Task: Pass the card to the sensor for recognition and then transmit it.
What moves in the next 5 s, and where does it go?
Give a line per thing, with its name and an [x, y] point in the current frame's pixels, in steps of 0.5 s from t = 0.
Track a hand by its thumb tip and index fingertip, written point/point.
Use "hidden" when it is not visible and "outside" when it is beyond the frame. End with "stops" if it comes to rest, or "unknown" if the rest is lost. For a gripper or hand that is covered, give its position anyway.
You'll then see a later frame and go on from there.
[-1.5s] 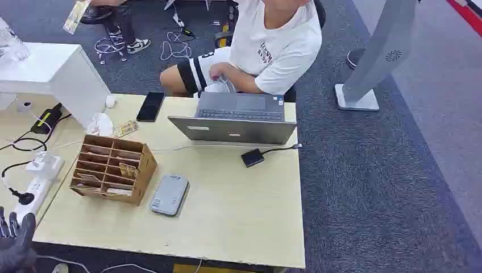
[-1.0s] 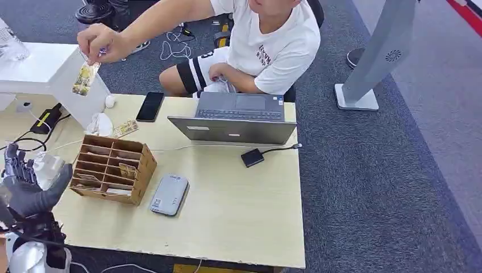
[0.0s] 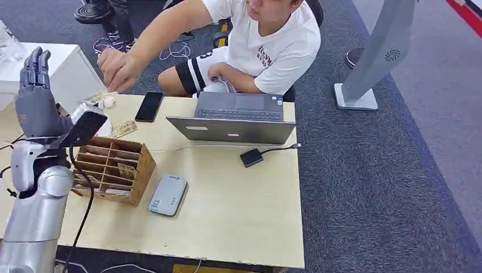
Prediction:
yellow printed card: [95, 100] [98, 103] [101, 106] [104, 109] [125, 138] [146, 168] [158, 187] [156, 192] [157, 191] [164, 181] [132, 93]
robot hand: [78, 117]/[48, 51] [88, 115]/[66, 68] [97, 112]/[84, 84] [106, 110]/[102, 101] [127, 140]/[126, 131] [147, 170]/[149, 161] [158, 190]/[162, 180] [156, 195]/[161, 185] [158, 193]/[162, 183] [165, 182]/[168, 174] [132, 93]/[126, 85]
human hand on the left: [111, 90]/[106, 87] [141, 88]/[136, 86] [171, 86]/[165, 86] [200, 84]/[194, 86] [205, 79]/[200, 82] [209, 74]/[206, 79] [210, 71]/[208, 77] [209, 73]/[208, 79] [208, 73]/[208, 80] [207, 73]/[206, 80] [179, 56]/[172, 59]

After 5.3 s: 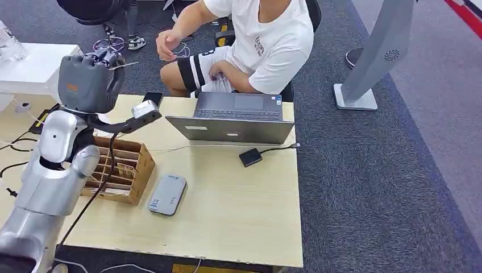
yellow printed card: [122, 66] [109, 52] [150, 94] [172, 112] [179, 116] stops
pale printed card: [87, 179] [87, 179] hidden [87, 179] [87, 179] [87, 179] [87, 179] [87, 179] [85, 184] [80, 170] [71, 129]
robot hand: [120, 65]/[117, 55] [107, 54]/[104, 43] [121, 86]/[116, 46] [128, 170]/[122, 129] [119, 226]/[115, 181] [107, 224]/[103, 177] [106, 214]/[100, 168] [109, 212]/[103, 168] [107, 206]/[105, 182] [99, 183]/[99, 174] [81, 138]/[82, 130]
human hand on the left: [172, 57]/[165, 60] [118, 48]/[116, 54] [148, 86]/[143, 88] [181, 87]/[177, 89] [196, 85]/[191, 87] [196, 87]/[192, 89] [196, 87]/[191, 90] [196, 87]/[191, 90] [196, 87]/[191, 90] [179, 82]/[176, 88] [139, 68]/[138, 84]
human hand on the right: [217, 73]/[212, 78] [218, 74]/[212, 80] [217, 73]/[212, 79] [214, 72]/[210, 78] [212, 72]/[209, 78] [211, 72]/[208, 79] [211, 72]/[208, 79] [211, 72]/[208, 79] [211, 72]/[208, 79] [210, 74]/[207, 81] [207, 77]/[204, 84]

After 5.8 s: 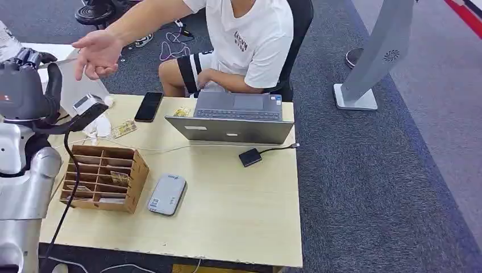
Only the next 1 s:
pale printed card: [58, 63] [66, 101] [75, 140]
robot hand: [53, 66]/[54, 58] [72, 85]/[52, 58] [91, 104]/[49, 58]
human hand on the left: [73, 45]/[78, 78] [70, 82]/[69, 100] [66, 119]/[61, 121]
human hand on the right: [203, 81]/[200, 89] [191, 83]/[188, 90] [180, 85]/[176, 92]

